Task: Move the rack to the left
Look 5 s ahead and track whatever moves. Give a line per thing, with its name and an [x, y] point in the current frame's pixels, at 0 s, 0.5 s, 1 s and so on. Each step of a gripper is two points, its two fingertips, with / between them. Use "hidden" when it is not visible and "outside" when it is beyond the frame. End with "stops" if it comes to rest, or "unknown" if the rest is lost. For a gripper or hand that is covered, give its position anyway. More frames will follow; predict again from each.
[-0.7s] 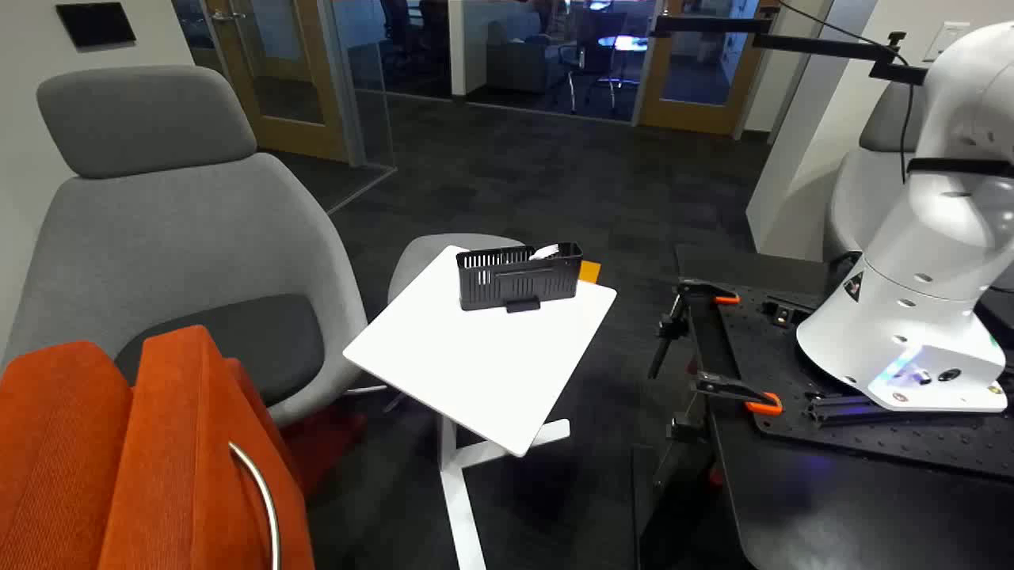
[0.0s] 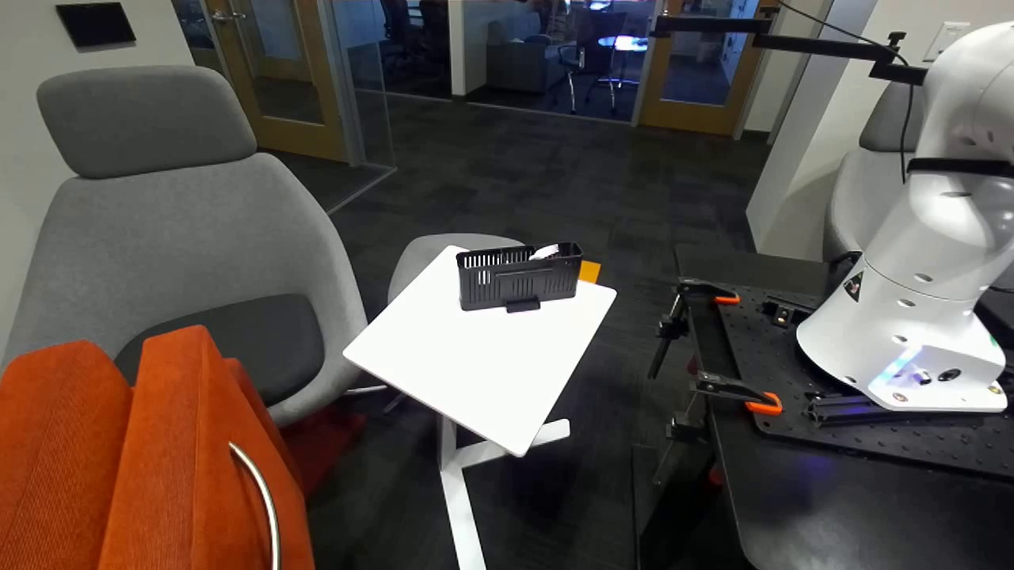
gripper: outside outside/[509, 2] [519, 41]/[487, 67] [524, 107]/[498, 130] [519, 106]/[500, 134] [515, 157]/[513, 182] [526, 180]/[530, 202] [524, 185]/[529, 208] [521, 207]/[525, 231] [514, 224]/[519, 248] [508, 238]/[513, 257]

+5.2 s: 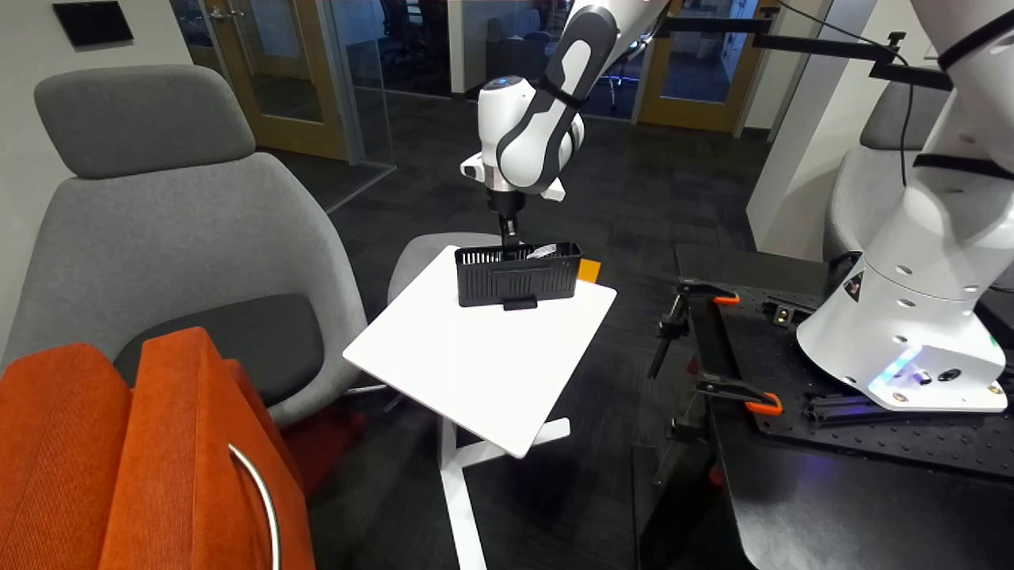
black plastic cutlery rack: [517, 275] [513, 271] [501, 260] [486, 262] [472, 267] [461, 282] [457, 305] [455, 316] stops
gripper: [507, 245]/[511, 259] [506, 254]/[507, 256] [498, 243]/[499, 245] [484, 231]/[485, 232] [463, 236]/[465, 237] [449, 264]/[451, 264] [446, 285]/[449, 285] [443, 293]/[445, 293] [437, 294]/[450, 296] [420, 278]/[459, 285] [419, 245]/[466, 258]

